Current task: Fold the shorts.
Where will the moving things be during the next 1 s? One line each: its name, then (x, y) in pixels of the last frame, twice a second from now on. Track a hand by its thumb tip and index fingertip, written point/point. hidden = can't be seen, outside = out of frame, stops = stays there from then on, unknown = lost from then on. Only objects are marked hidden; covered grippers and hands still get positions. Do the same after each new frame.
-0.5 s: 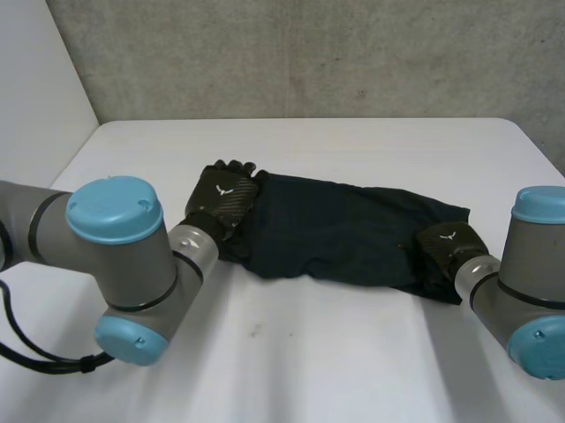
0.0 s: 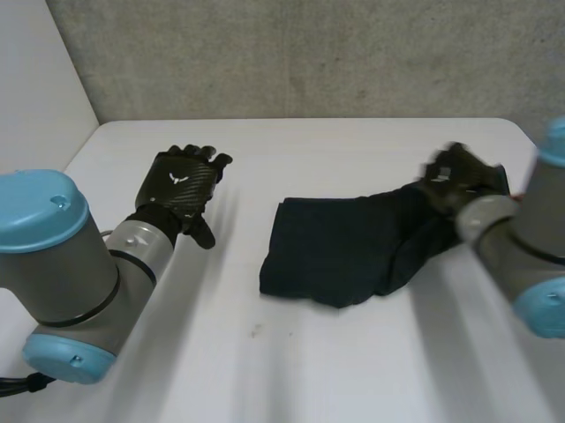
dark shorts: (371, 240) (302, 249) (307, 254)
left robot hand: (209, 244)/(228, 159) (210, 199)/(223, 109) (258, 265)/(262, 195)
right robot hand: (430, 208)/(418, 182) (282, 247)/(253, 210) (338, 270)/(317, 214)

